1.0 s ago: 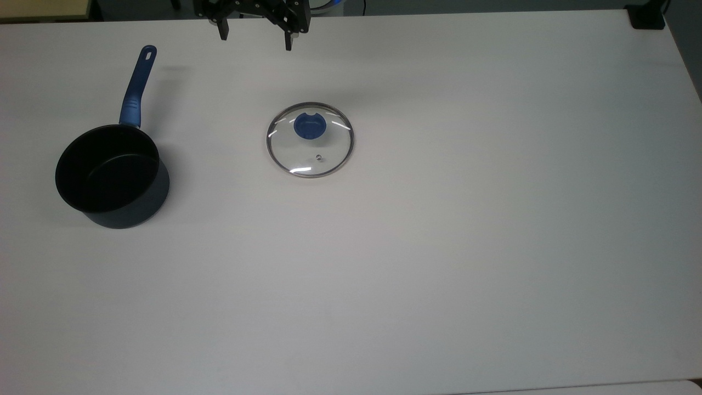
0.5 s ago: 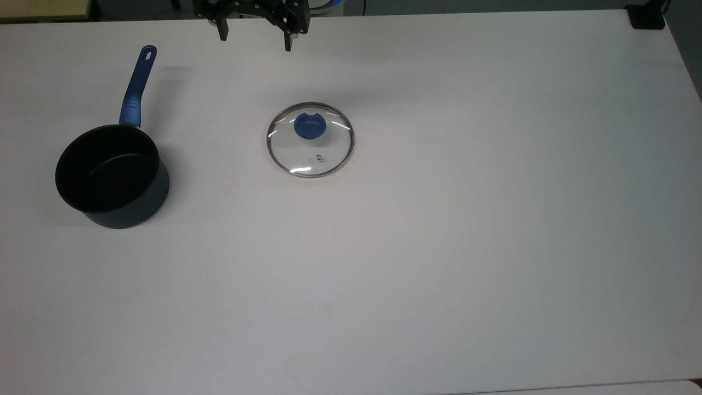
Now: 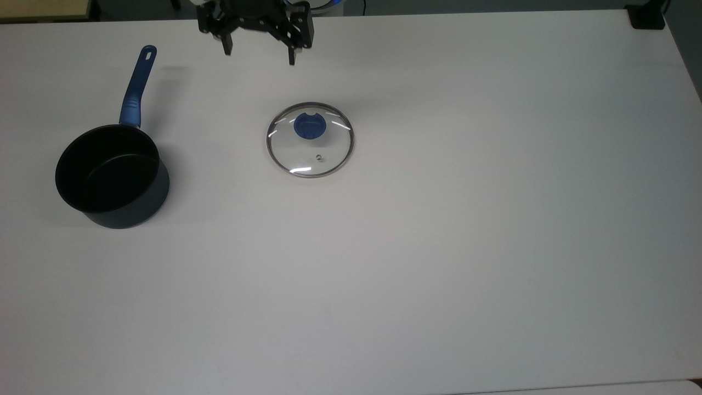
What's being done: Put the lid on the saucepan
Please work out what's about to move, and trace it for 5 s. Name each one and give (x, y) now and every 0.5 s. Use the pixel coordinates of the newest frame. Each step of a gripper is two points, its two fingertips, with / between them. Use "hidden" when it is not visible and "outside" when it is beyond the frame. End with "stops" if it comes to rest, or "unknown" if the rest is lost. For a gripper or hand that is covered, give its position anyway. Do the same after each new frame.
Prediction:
glass lid with blue knob: (310, 139) (310, 139) (310, 139) (310, 139) (310, 139) (310, 139) (309, 139) (305, 132) (262, 111) (166, 111) (130, 132)
gripper: (231, 50)/(289, 59) (258, 80)/(312, 85) (277, 99)/(325, 101) (282, 115)/(327, 117) (286, 124)/(330, 127) (292, 126)/(328, 128) (294, 127)/(326, 129) (291, 120)/(324, 122) (247, 94)/(283, 97) (140, 92)/(177, 100) (108, 115)/(144, 126)

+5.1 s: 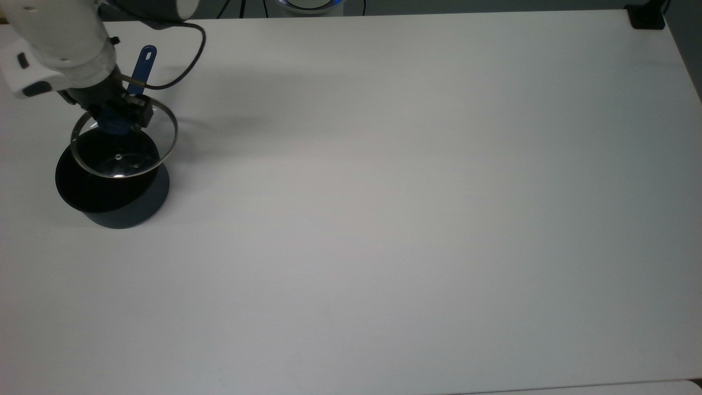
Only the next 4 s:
glass lid with blue knob: (124, 136) (111, 148) (102, 160) (102, 163) stops
gripper: (103, 117)/(138, 128) (90, 126)/(125, 139) (82, 138)/(116, 152) (82, 141)/(116, 155) (85, 145)/(118, 159) (81, 144)/(122, 162) (71, 138)/(120, 159) (163, 88)/(218, 101) (224, 72)/(281, 81)

